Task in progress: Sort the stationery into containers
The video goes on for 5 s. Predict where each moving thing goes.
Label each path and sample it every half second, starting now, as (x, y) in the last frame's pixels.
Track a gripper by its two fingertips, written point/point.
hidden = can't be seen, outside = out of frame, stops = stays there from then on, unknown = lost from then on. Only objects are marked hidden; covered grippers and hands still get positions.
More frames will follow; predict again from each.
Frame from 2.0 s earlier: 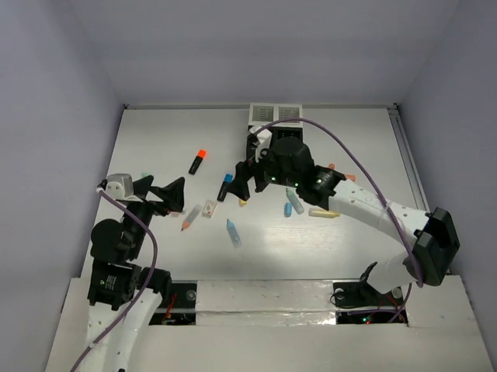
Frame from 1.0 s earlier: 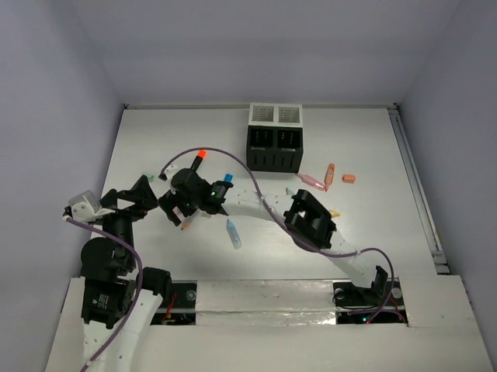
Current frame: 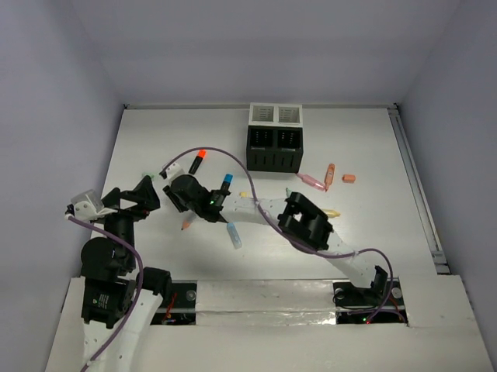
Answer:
pink and white mini stapler: hidden (247, 102) (260, 131) hidden hidden hidden hidden hidden hidden hidden hidden
small white staple box: hidden (209, 208) (209, 208) (209, 208) (209, 208) (209, 208) (209, 208) (210, 208) hidden (264, 137) hidden
robot's left gripper: (118, 186)/(149, 175) (129, 181)/(160, 174) (160, 173)/(189, 172) (173, 174)/(201, 177) (190, 182)/(210, 182) (204, 198)/(218, 199) (205, 202)/(217, 203) (210, 206)/(216, 207) (219, 145)/(226, 145) (259, 126)/(265, 126) (267, 123)/(273, 124)
robot's right gripper: (175, 196)/(181, 191) (241, 113)/(249, 110) (261, 140)/(267, 137) (257, 142)/(268, 136) (260, 142)/(276, 136) (261, 189)/(271, 184) (268, 194)/(278, 189) (268, 194)/(278, 189) (271, 194)/(282, 189) (280, 188)/(293, 185) (280, 188)/(293, 184)

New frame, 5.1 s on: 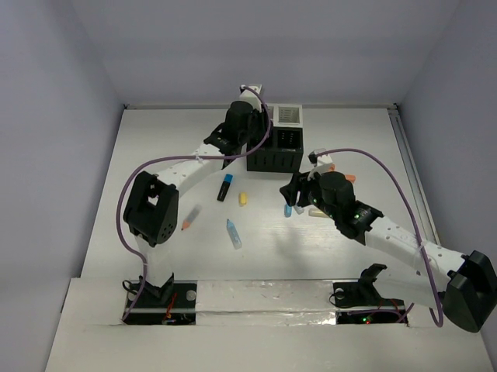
black highlighter with orange cap: hidden hidden hidden hidden (197, 162) (200, 156) (234, 118) (259, 94) (264, 96) (263, 108) (261, 119)
robot's left gripper: (266, 123)/(272, 124) (256, 126)/(272, 128) (218, 152)/(235, 150) (193, 151)/(211, 150) (193, 155)/(207, 156) (198, 154)/(204, 154) (239, 83)/(244, 83) (259, 88)/(264, 87) (264, 88)/(269, 88) (263, 93)/(270, 93) (251, 85)/(271, 86)

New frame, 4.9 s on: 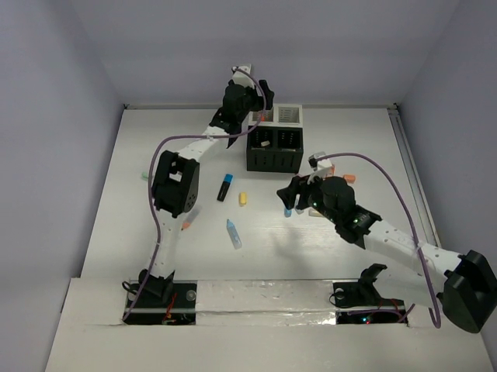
black highlighter with blue cap: (224, 188) (224, 188) hidden (224, 187) (224, 186) (218, 167) (255, 82) (272, 98) (266, 98) (261, 114) hidden
robot's left gripper: (255, 92)/(273, 93) (190, 105)/(218, 104) (156, 170)/(185, 171) (169, 182)/(197, 186) (172, 183)/(199, 188) (169, 182)/(197, 186) (168, 181)/(196, 183) (169, 180)/(197, 181) (169, 179)/(196, 180) (168, 180)/(196, 181) (165, 179)/(192, 179)
robot's right gripper: (277, 190)/(291, 186) (242, 199)/(261, 191) (219, 191)/(238, 185) (217, 183)/(235, 178) (219, 179)/(227, 177) (209, 160)/(215, 157) (255, 71)/(262, 70) (268, 87)/(274, 87) (264, 88)/(269, 88) (260, 100)/(271, 99) (259, 101)/(262, 101)

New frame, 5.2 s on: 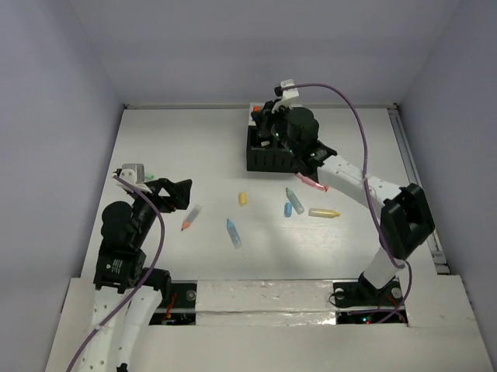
pastel orange highlighter: (329, 177) (329, 177) (329, 177) (329, 177) (329, 177) (329, 177) (330, 177) (311, 174) (288, 170) (276, 166) (269, 170)
robot's left gripper: (165, 179)/(190, 179) (169, 180)/(189, 181) (174, 181)/(193, 184) (177, 182)/(195, 186) (176, 183)/(195, 187) (176, 183)/(195, 187) (176, 183)/(195, 187) (179, 182)/(197, 187) (202, 185)/(216, 189) (234, 184)/(249, 195) (246, 179)/(266, 193)
robot's right gripper: (253, 112)/(253, 112) (267, 177)/(267, 177) (319, 177)/(327, 178) (326, 171)/(338, 175) (325, 171)/(337, 174) (326, 166)/(337, 168) (331, 166)/(337, 167) (330, 139)/(335, 140) (283, 147)/(288, 146) (261, 152)/(265, 150) (257, 154)/(261, 153)

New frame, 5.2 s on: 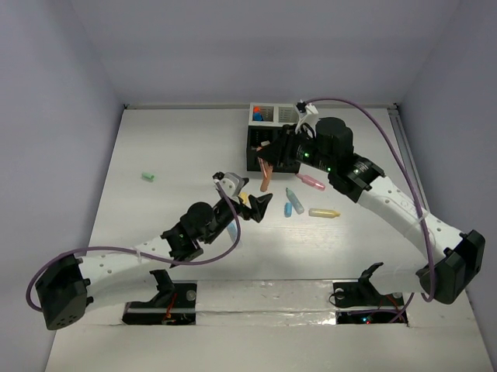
pastel orange highlighter: (266, 171) (265, 170) (263, 167) (262, 164) (260, 161) (256, 162) (256, 164) (256, 167) (258, 173) (261, 171) (261, 164)
robot's left gripper: (249, 179)/(271, 193) (251, 176)/(269, 187) (258, 176)/(266, 181) (263, 177)/(266, 179) (261, 175)/(265, 176) (257, 171)/(261, 172) (257, 171)/(261, 172) (256, 173)/(260, 174) (256, 179)/(260, 180) (259, 177)/(263, 178) (264, 173)/(267, 175)
robot's right gripper: (256, 153)/(260, 152) (255, 153)/(259, 152) (255, 151)/(258, 151) (256, 146)/(260, 145) (255, 143)/(259, 143) (254, 149)/(258, 149) (253, 153)/(258, 153) (254, 158)/(259, 157) (255, 167)/(259, 167) (259, 165)/(263, 165) (260, 159)/(264, 160)

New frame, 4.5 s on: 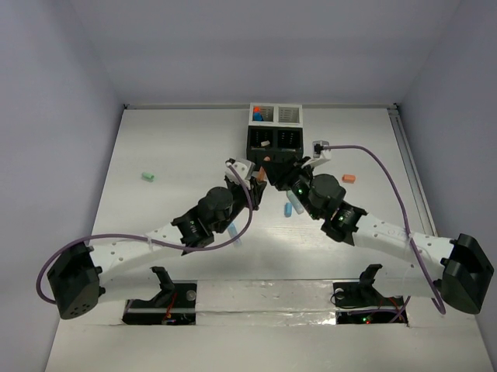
pastel orange highlighter: (262, 170) (261, 164) (250, 154) (279, 119) (281, 112) hidden hidden hidden hidden hidden hidden
robot's left gripper: (261, 178)/(264, 179) (262, 172)/(265, 173) (250, 160)/(261, 163) (231, 176)/(252, 183) (222, 185)/(246, 192) (226, 187)/(250, 195) (227, 187)/(250, 196) (227, 187)/(250, 196) (229, 187)/(252, 197) stops
robot's right gripper: (260, 166)/(264, 166) (258, 158)/(262, 158) (248, 141)/(252, 141) (279, 105)/(284, 106) (284, 86)/(289, 87) (287, 98)/(292, 98) (285, 106)/(295, 106) (305, 110)/(305, 110) (320, 173)/(333, 175) (314, 191)/(330, 190) (310, 187)/(322, 185)

